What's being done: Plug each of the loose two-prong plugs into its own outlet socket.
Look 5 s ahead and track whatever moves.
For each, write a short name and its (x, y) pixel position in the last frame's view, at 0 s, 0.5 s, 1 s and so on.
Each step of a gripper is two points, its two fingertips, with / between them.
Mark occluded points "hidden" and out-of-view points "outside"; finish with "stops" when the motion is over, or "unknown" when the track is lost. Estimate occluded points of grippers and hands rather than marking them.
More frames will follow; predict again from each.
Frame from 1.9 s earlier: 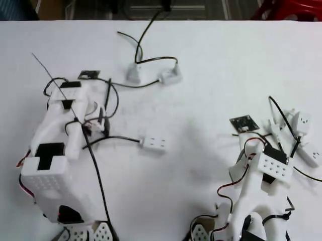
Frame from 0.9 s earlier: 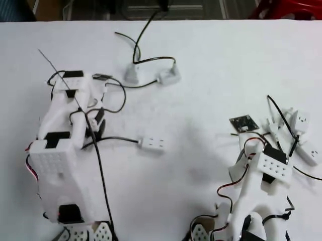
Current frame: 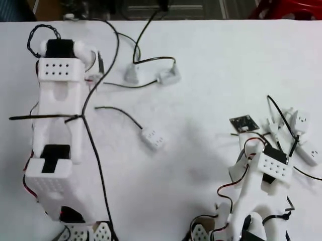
white two-prong plug with black cord: hidden hidden hidden hidden hidden (129, 97) (129, 94) (132, 97) (134, 93) (135, 89) (133, 88)
left gripper: (102, 73)/(96, 73) (98, 46)/(93, 47) (113, 54)/(107, 56) (115, 66)/(110, 69) (118, 78)/(114, 81) (120, 85)/(116, 88) (116, 83)/(114, 85) (124, 88)/(121, 90) (130, 93)/(127, 94) (137, 97)/(133, 97) (137, 100)/(134, 101)
right gripper: (242, 167)/(255, 164) (242, 167)/(255, 164) (242, 167)/(255, 164) (235, 160)/(247, 156) (228, 152)/(240, 149) (221, 140)/(233, 136) (174, 130)/(184, 124) (147, 103)/(158, 98) (149, 93)/(160, 88) (150, 84)/(161, 79) (163, 80)/(174, 75)

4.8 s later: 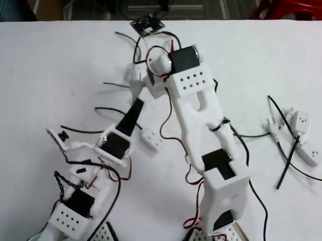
white two-prong plug with black cord: (136, 87) (129, 91) (122, 95) (120, 95) (124, 92) hidden hidden hidden hidden hidden hidden
left gripper: (140, 99)/(137, 99) (133, 102)/(129, 102) (125, 104)/(121, 105) (124, 105)/(119, 106) (140, 103)/(134, 102) (162, 109)/(156, 107) (172, 123)/(167, 120) (176, 133)/(171, 129) (166, 140)/(161, 135) (159, 142)/(153, 136) (161, 136)/(148, 132)
right gripper: (151, 78)/(163, 73) (180, 83)/(192, 79) (209, 87)/(222, 84) (234, 98)/(247, 96) (255, 121)/(267, 120) (270, 143)/(283, 142) (272, 150)/(284, 150) (272, 150)/(284, 150) (272, 150)/(284, 150) (271, 152)/(283, 152) (270, 154)/(282, 154)

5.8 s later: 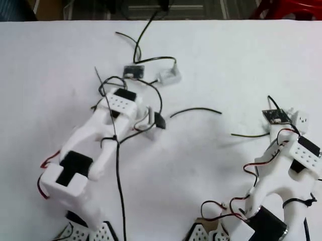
white two-prong plug with black cord: (162, 123) (162, 126) (152, 127) (128, 78) (103, 58) (97, 59) (97, 59) (97, 59) hidden hidden (97, 59)
white multi-outlet socket with black cord: (149, 131) (148, 133) (135, 127) (108, 84) (83, 65) (81, 64) (81, 64) (81, 64) hidden hidden (81, 64)
white square socket with inserted plug: (132, 74) (132, 74) (132, 74) (132, 74) (127, 70) (121, 67) (121, 67) (121, 67) (121, 67) hidden (121, 67)
left gripper: (165, 128)/(140, 127) (150, 126)/(135, 128) (137, 118)/(127, 122) (107, 76)/(99, 81) (90, 53)/(76, 65) (86, 43)/(66, 61) (80, 28)/(59, 42) (96, 31)/(74, 41) (126, 48)/(102, 53) (148, 100)/(122, 96) (153, 123)/(127, 122)
right gripper: (268, 158)/(280, 158) (268, 158)/(280, 158) (268, 158)/(280, 158) (268, 158)/(280, 158) (267, 158)/(279, 158) (267, 158)/(279, 158) (268, 154)/(281, 154) (279, 137)/(293, 138) (295, 124)/(314, 129) (296, 146)/(315, 142) (295, 157)/(312, 148)

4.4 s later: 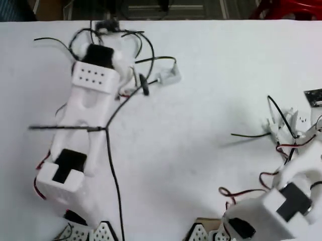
white multi-outlet socket with black cord: hidden hidden hidden hidden hidden hidden hidden (150, 151) (152, 150) (145, 156) hidden
left gripper: (147, 94)/(121, 89) (153, 122)/(127, 120) (154, 126)/(128, 126) (155, 125)/(129, 126) (155, 125)/(129, 126) (155, 125)/(129, 126) (129, 115)/(103, 119) (88, 114)/(65, 125) (71, 114)/(50, 127) (71, 114)/(50, 127) (68, 115)/(47, 128)
right gripper: (297, 143)/(316, 141) (295, 157)/(312, 148) (295, 158)/(311, 149) (296, 159)/(310, 150) (296, 159)/(309, 150) (290, 157)/(302, 150) (247, 134)/(257, 126) (174, 149)/(182, 139) (151, 140)/(162, 130) (147, 151)/(158, 140) (128, 171)/(140, 160)

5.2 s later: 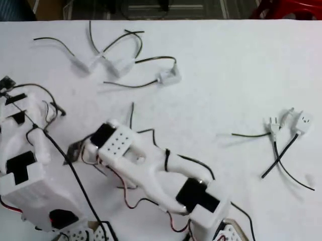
white multi-outlet socket with black cord: hidden hidden hidden (166, 152) (166, 152) (173, 146) hidden hidden hidden hidden hidden
right gripper: (120, 176)/(132, 164) (123, 161)/(136, 156) (155, 148)/(168, 142) (176, 141)/(189, 134) (159, 159)/(173, 151) (175, 152)/(189, 144) (166, 153)/(181, 143) (168, 156)/(182, 146) (168, 152)/(180, 145) (161, 136)/(173, 130) (140, 110)/(152, 108)

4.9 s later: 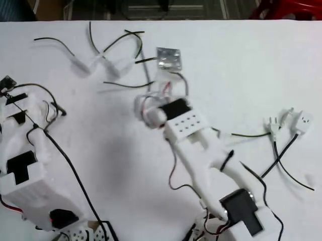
white multi-outlet socket with black cord: hidden (135, 119) (135, 127) (135, 127) (135, 127) (135, 127) (135, 127) (135, 127) (135, 127) hidden (135, 127)
white two-prong plug with black cord: (274, 128) (274, 128) (274, 128) (274, 128) (274, 128) hidden hidden hidden hidden hidden (122, 150)
white two-prong plug with black cord: (286, 118) (286, 118) (286, 118) (286, 118) hidden hidden hidden hidden hidden (103, 142) (104, 142)
white square socket with black cord: (302, 123) (302, 123) (302, 123) (302, 123) hidden hidden hidden hidden (292, 116) stops
left gripper: (65, 115)/(45, 129) (66, 114)/(45, 128) (66, 113)/(45, 128) (78, 107)/(56, 119) (108, 88)/(83, 97) (107, 87)/(83, 97) (106, 87)/(82, 98) (85, 84)/(63, 99) (36, 92)/(18, 111) (10, 98)/(0, 120) (46, 99)/(30, 115)
right gripper: (142, 106)/(155, 105) (129, 123)/(142, 120) (127, 115)/(145, 114) (217, 81)/(237, 85) (277, 103)/(296, 111) (271, 111)/(287, 116) (266, 120)/(277, 122) (242, 118)/(250, 118) (157, 125)/(165, 121) (102, 143)/(112, 136) (133, 120)/(148, 111)

